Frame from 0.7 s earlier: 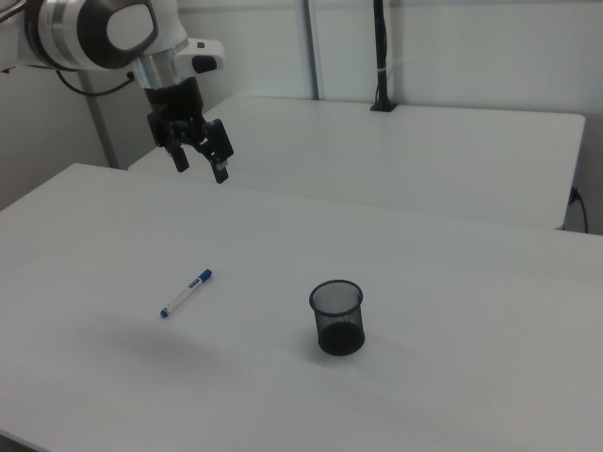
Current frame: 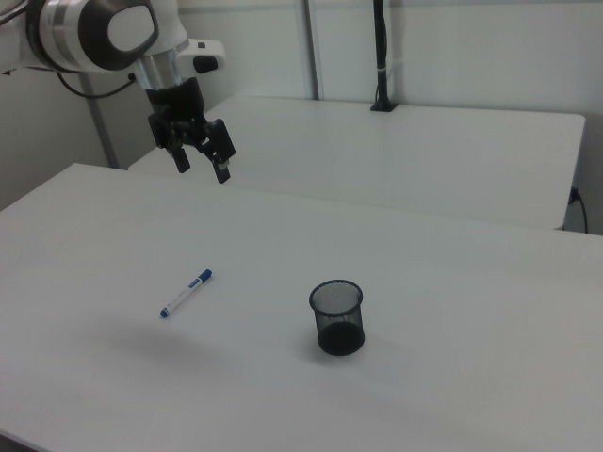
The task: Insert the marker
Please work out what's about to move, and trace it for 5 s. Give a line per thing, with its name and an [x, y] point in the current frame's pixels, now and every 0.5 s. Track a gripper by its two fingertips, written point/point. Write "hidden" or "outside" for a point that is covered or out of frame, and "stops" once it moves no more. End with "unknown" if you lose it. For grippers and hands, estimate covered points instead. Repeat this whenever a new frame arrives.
blue and white marker: [187, 294] [187, 294] [187, 294] [187, 294] [188, 294] [190, 293] [208, 262] [255, 256] [308, 257] [341, 265] [343, 284]
gripper: [225, 179]/[189, 170] [225, 196]/[188, 187] [220, 220]/[181, 216] [211, 241]/[174, 238] [212, 270]/[191, 265] [210, 279]/[204, 278] [224, 255]/[218, 254] [280, 208]/[273, 207] [340, 209]/[333, 207] [356, 237]/[349, 234] [365, 251]/[353, 247]

